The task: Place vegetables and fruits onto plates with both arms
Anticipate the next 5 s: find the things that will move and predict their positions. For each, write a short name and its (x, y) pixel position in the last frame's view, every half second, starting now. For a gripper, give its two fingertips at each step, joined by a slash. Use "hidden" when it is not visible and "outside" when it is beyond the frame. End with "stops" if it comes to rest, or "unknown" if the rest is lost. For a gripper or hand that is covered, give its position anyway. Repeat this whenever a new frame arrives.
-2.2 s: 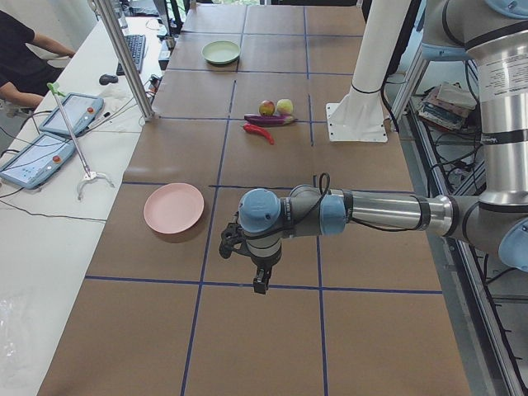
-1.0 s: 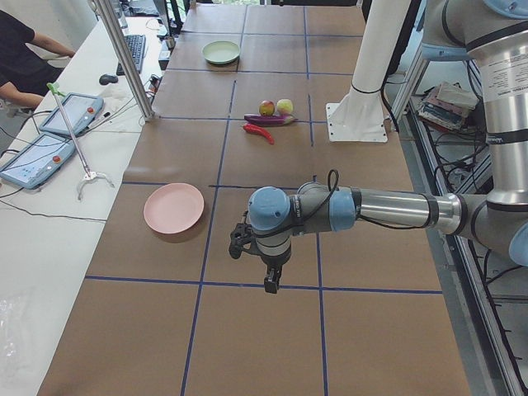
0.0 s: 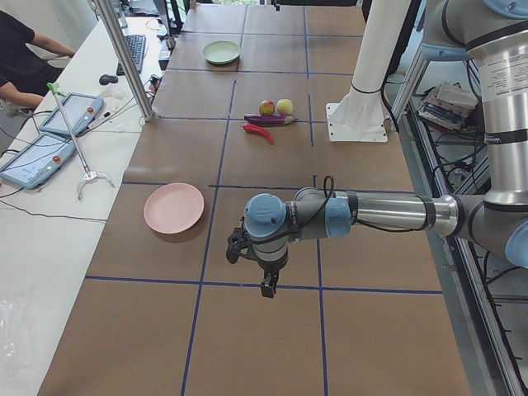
yellow-green peach: (285, 107) (285, 107) (285, 107) (285, 107) (285, 107) (285, 107) (280, 100) (270, 83) (260, 65) (243, 50) (230, 46)
robot's left gripper: (271, 290)/(278, 260) (269, 286)/(277, 256) (268, 284)/(277, 254) (266, 282)/(275, 253) (267, 279)/(276, 250) (268, 279)/(277, 249) (269, 279)/(277, 249) (268, 279)/(276, 249) (265, 275)/(272, 246) (247, 242)/(254, 216) (235, 191)/(240, 169)
robot's right gripper: (277, 18)/(276, 15) (264, 38)/(265, 34) (266, 69)/(269, 65) (273, 94)/(279, 88) (280, 105)/(286, 95) (281, 111)/(287, 100) (282, 114)/(288, 103) (277, 100)/(281, 92) (268, 75)/(270, 67) (243, 55)/(244, 47) (227, 50)/(229, 42)

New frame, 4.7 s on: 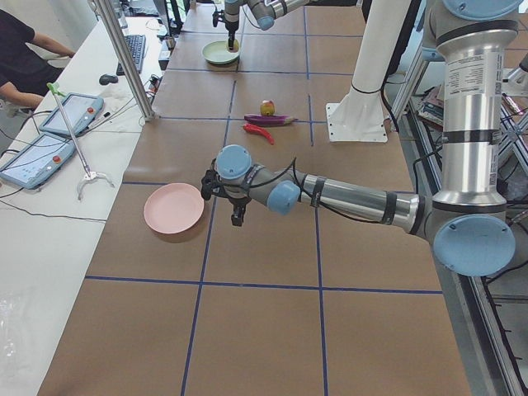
yellow-green peach: (233, 45) (229, 46) (225, 47) stops
purple eggplant: (269, 120) (269, 120) (269, 120) (269, 120) (269, 120) (269, 120) (260, 118) (250, 117) (227, 141) (202, 166) (177, 191)
robot's left gripper: (241, 222)/(247, 197) (238, 171)/(244, 152) (261, 134)/(263, 118) (276, 126)/(277, 112) (279, 126)/(279, 113) (284, 128)/(285, 115) (285, 125)/(285, 119) (269, 122)/(269, 117) (247, 127)/(246, 122) (220, 158)/(220, 153) (201, 193)/(201, 188)
robot's right gripper: (234, 53)/(236, 44) (225, 50)/(227, 42) (222, 51)/(224, 41) (223, 51)/(225, 42) (224, 51)/(225, 42) (224, 51)/(225, 42) (224, 51)/(226, 43) (224, 52)/(226, 44) (232, 62)/(238, 57) (250, 77)/(257, 73) (260, 87)/(267, 82)

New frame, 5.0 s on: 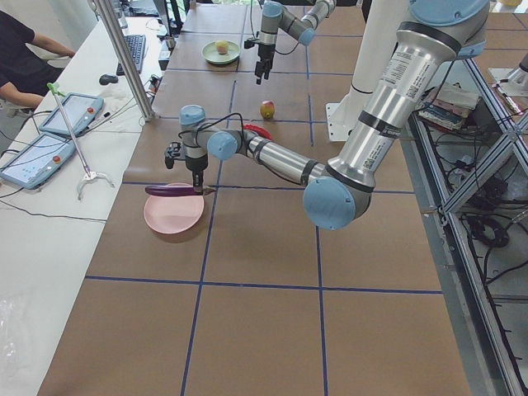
red-yellow pomegranate: (266, 109) (266, 109) (266, 109) (266, 109) (266, 109) (266, 109) (259, 99) (242, 76) (221, 51) (217, 51) (214, 52)
purple eggplant: (177, 191) (177, 201) (177, 211) stops
robot's left gripper: (201, 193)/(201, 188) (193, 211)/(194, 201) (188, 208)/(189, 191) (188, 208)/(189, 190) (188, 207)/(188, 189) (188, 202)/(188, 185) (208, 171)/(205, 154) (236, 147)/(233, 130) (243, 143)/(239, 127) (253, 141)/(250, 125) (261, 138)/(265, 123)
robot's right gripper: (260, 87)/(267, 82) (266, 98)/(273, 91) (268, 105)/(274, 97) (268, 108)/(274, 100) (265, 113)/(271, 105) (265, 115)/(270, 108) (257, 104)/(263, 98) (233, 70)/(238, 64) (218, 53)/(223, 45) stops

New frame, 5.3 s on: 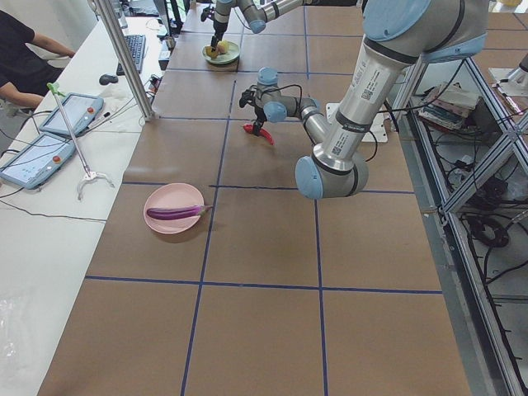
red chili pepper: (259, 132) (257, 131) (254, 130) (231, 151) (207, 173) (182, 195) stops
robot's left gripper: (257, 135)/(265, 122) (253, 133)/(259, 123) (248, 130)/(250, 126) (215, 135)/(217, 131) (184, 173)/(184, 168) (173, 199)/(173, 194) (168, 195)/(169, 179) (190, 201)/(194, 181) (207, 248)/(218, 224) (217, 283)/(229, 254) (239, 287)/(246, 257)
robot's right gripper: (216, 53)/(222, 44) (222, 51)/(227, 43) (241, 38)/(245, 33) (251, 31)/(255, 27) (254, 30)/(258, 25) (254, 29)/(258, 25) (253, 27)/(257, 23) (256, 13)/(260, 10) (270, 8)/(272, 3) (277, 4)/outside (278, 4)/outside

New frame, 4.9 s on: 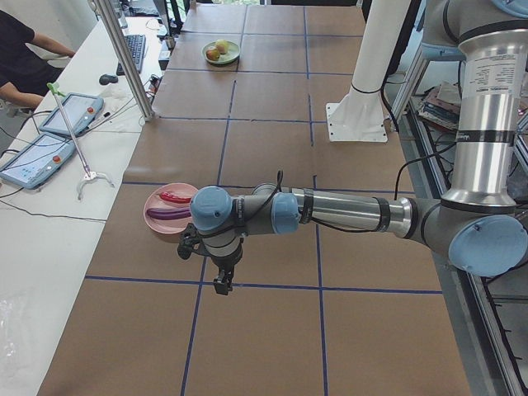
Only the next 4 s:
robot's left gripper: (234, 289)/(242, 259) (242, 275)/(247, 245) (246, 258)/(252, 229) (254, 265)/(261, 236) (252, 264)/(259, 235) (249, 260)/(256, 233) stops

